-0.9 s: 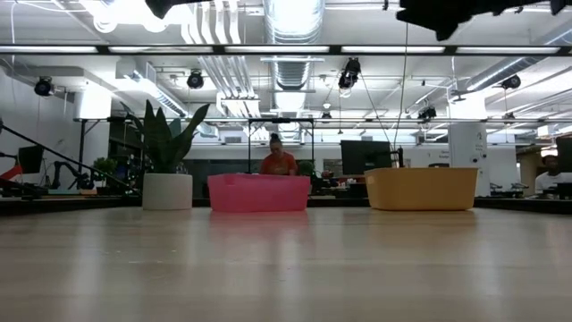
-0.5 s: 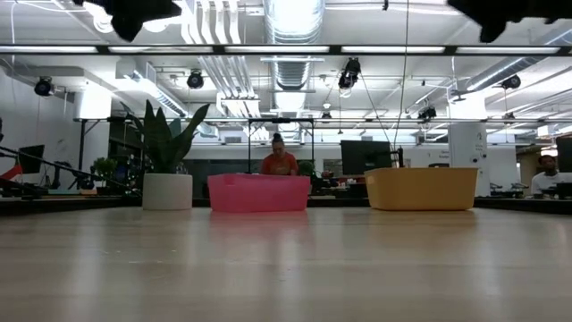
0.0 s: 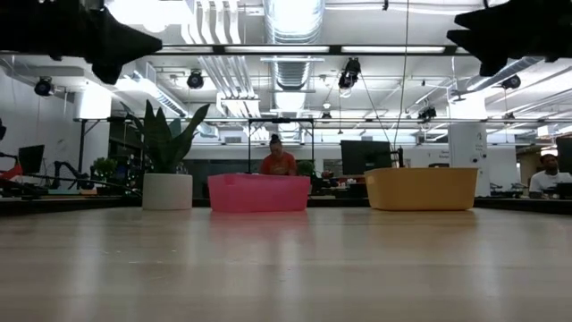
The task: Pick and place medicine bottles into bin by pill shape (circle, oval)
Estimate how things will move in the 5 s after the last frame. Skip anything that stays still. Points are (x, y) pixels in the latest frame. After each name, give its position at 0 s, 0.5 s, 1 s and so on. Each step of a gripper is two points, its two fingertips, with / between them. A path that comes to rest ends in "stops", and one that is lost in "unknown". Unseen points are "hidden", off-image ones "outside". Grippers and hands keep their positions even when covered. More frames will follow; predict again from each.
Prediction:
robot's left gripper: (166, 49)/(166, 49) (155, 94)/(155, 94) (154, 93)/(154, 92) (156, 105)/(155, 105) (156, 115)/(156, 115) (156, 121)/(156, 121) (156, 128)/(156, 128) stops
robot's right gripper: (447, 33)/(441, 45) (440, 74)/(435, 83) (440, 83)/(434, 92) stops

